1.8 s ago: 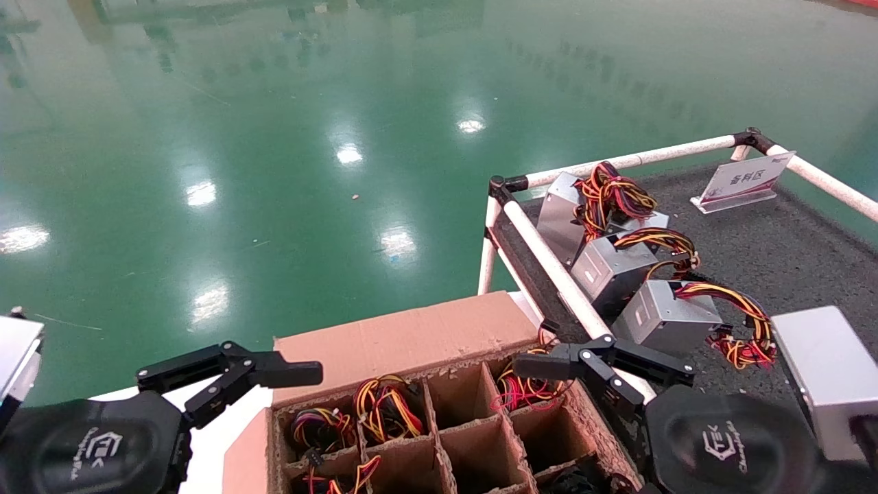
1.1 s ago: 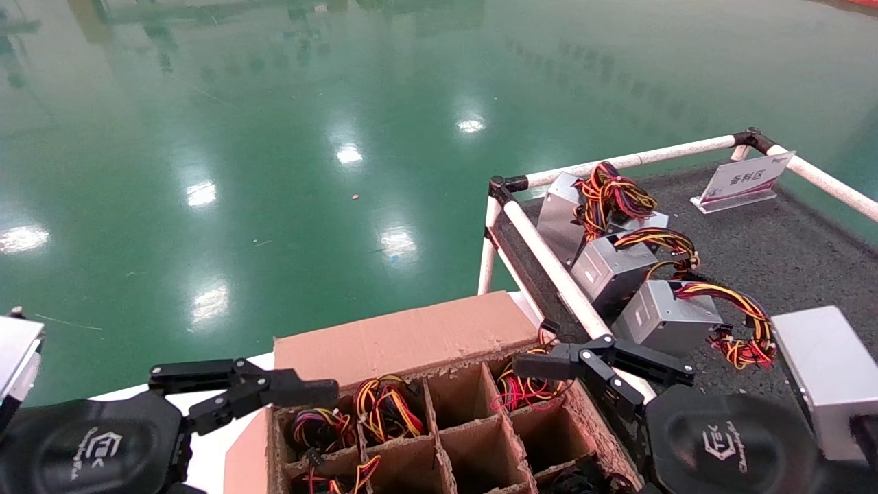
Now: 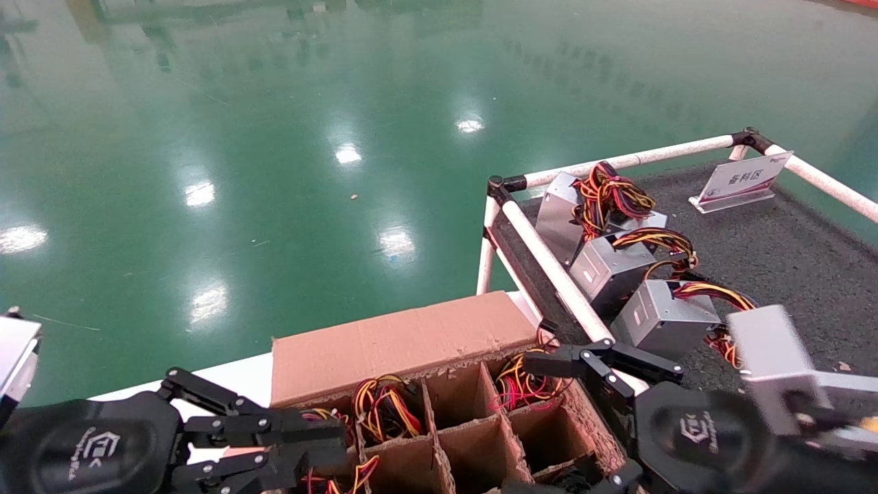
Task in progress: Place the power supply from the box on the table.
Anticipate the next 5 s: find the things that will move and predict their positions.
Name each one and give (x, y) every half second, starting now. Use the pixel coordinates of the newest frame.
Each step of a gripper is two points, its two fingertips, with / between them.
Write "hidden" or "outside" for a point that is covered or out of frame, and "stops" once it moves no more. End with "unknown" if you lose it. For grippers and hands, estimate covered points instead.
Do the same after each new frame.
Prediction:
grey power supply with coloured cables: (524, 398) (524, 398) (524, 398) (524, 398) (524, 398) (524, 398) (523, 397) (523, 387) (538, 322) (611, 181) (761, 151)
robot's left gripper: (273, 453)/(274, 440) (270, 466)/(273, 429) outside/(266, 404) outside/(256, 390) outside/(253, 387) stops
robot's right gripper: outside/(527, 400) (537, 433)/(556, 373) (536, 406)/(557, 357) (523, 430)/(542, 380) (520, 426)/(539, 383) (512, 418)/(524, 391) (504, 404)/(509, 394) (509, 342)/(511, 340) (551, 194)/(553, 192) outside outside

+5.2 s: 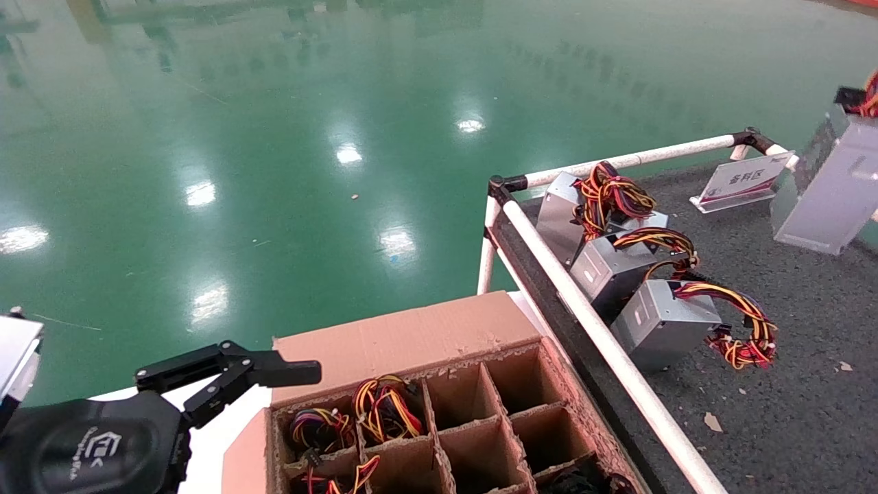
grey power supply with coloured cables: (833, 177) (772, 211) (765, 235) (760, 260) (712, 261) (702, 266) stops
robot's right gripper: outside outside outside (830, 137)/(833, 136) (751, 130)/(754, 129) (721, 151)/(723, 150) (705, 177)/(708, 176) (705, 175)/(716, 170) (709, 167)/(737, 152) (717, 151)/(758, 129) (722, 206)/(763, 176)

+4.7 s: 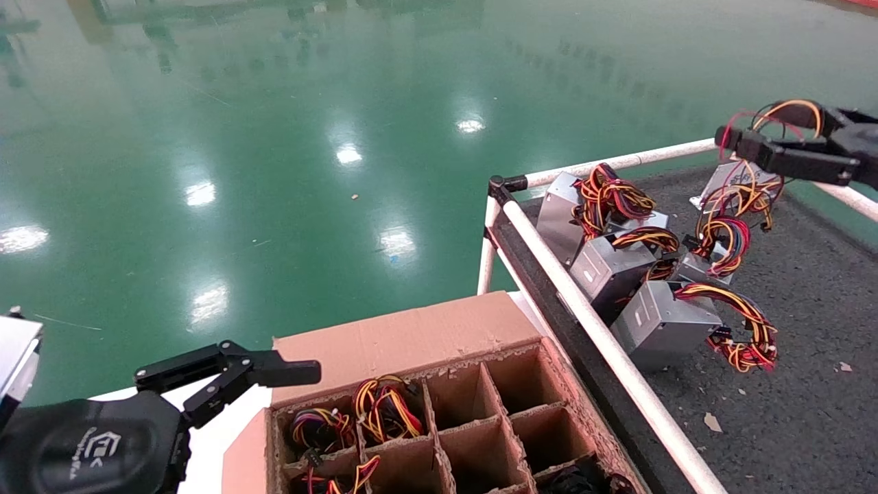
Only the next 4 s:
robot's right gripper: (715, 171)/(756, 146) (737, 209)/(779, 177) (761, 202)/(804, 167) (733, 197)/(773, 161) (683, 224)/(716, 181) (622, 279)/(647, 223) (559, 381)/(573, 300) outside/(512, 407) outside/(510, 412)

